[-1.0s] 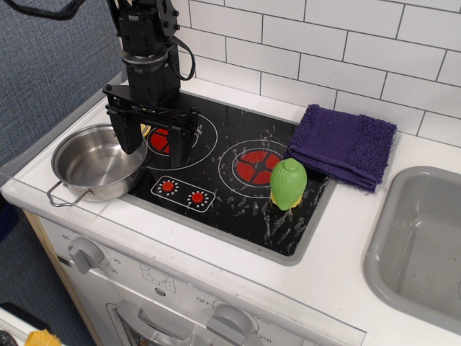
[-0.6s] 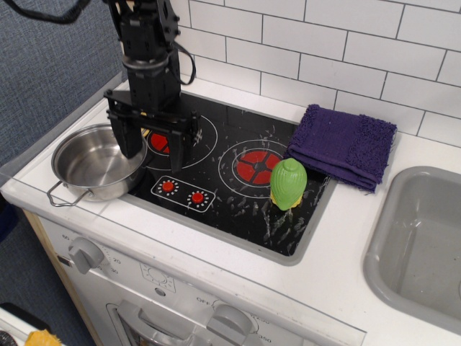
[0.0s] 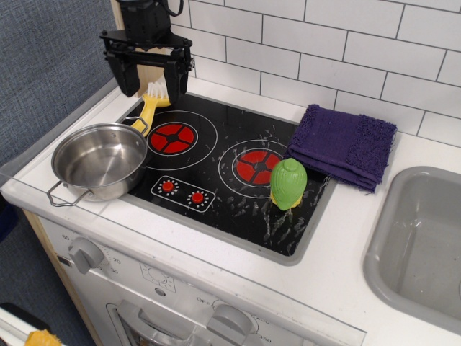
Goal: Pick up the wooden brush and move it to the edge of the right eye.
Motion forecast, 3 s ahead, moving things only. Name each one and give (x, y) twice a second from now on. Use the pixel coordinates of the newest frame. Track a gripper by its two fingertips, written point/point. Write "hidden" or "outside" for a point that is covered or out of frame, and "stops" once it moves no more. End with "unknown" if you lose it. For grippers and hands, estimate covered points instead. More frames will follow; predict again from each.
yellow brush with white bristles: (150, 110) (150, 111) (151, 112) (161, 109) (205, 94) (232, 127) (240, 142)
steel pot with two handles: (99, 161) (99, 161) (99, 161) (101, 162) (108, 165) stops
black robot gripper: (130, 95)/(175, 103) (132, 115)/(171, 122) (138, 120)/(166, 126) (146, 115)/(168, 120) (191, 100)/(213, 105) (215, 132)/(244, 140) (218, 146)/(256, 156)

